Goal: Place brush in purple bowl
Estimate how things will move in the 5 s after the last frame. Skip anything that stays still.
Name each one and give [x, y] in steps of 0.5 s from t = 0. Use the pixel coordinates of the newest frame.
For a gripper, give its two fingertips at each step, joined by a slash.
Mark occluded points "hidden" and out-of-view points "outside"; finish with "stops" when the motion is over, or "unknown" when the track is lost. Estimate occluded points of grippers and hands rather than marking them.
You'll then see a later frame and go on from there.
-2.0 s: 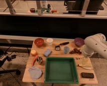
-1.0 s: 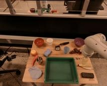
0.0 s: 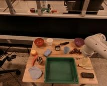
robot's right gripper: [84, 63]/[80, 51] [83, 63]/[80, 51] [79, 59]/[76, 47] [74, 56]/[71, 45] [74, 56]/[71, 45] [68, 53]/[65, 43] [64, 49]/[61, 40] [64, 47]/[62, 38] [64, 47]/[62, 38] [63, 46]/[61, 37] [63, 44]/[61, 35]

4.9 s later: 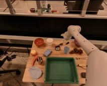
robot's right gripper: [63, 44]/[61, 35] [62, 44]/[60, 36] [62, 45]/[59, 37] [62, 46]/[60, 38] [62, 47]/[60, 39] [62, 47]/[59, 40] [62, 48]/[60, 40] [62, 48]/[59, 41] [62, 48]/[59, 41] [61, 47]/[60, 43] [61, 46]/[60, 44]

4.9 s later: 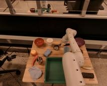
black-handled dish brush: [61, 46] [61, 46] [61, 46] [61, 45] [64, 43] [67, 41] [71, 39] [74, 38] [76, 38] [78, 38] [79, 39]
robot's right gripper: [61, 46]/[60, 44] [61, 45]/[60, 44] [60, 45]/[60, 44] [61, 43]/[61, 42] [63, 41]/[63, 41] [66, 38]/[66, 37] [72, 36]/[72, 35] [75, 35]/[75, 35] [75, 35]/[75, 35] [79, 36]/[79, 35] [81, 37]/[81, 36]

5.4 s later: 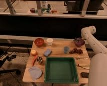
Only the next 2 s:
black-handled dish brush: [80, 39] [83, 39] [83, 40] [82, 40] [82, 40]
robot's right gripper: [83, 37]/[83, 36] [86, 37]/[86, 36] [85, 38]/[85, 37] [84, 38]/[84, 37] [85, 38]/[85, 38]

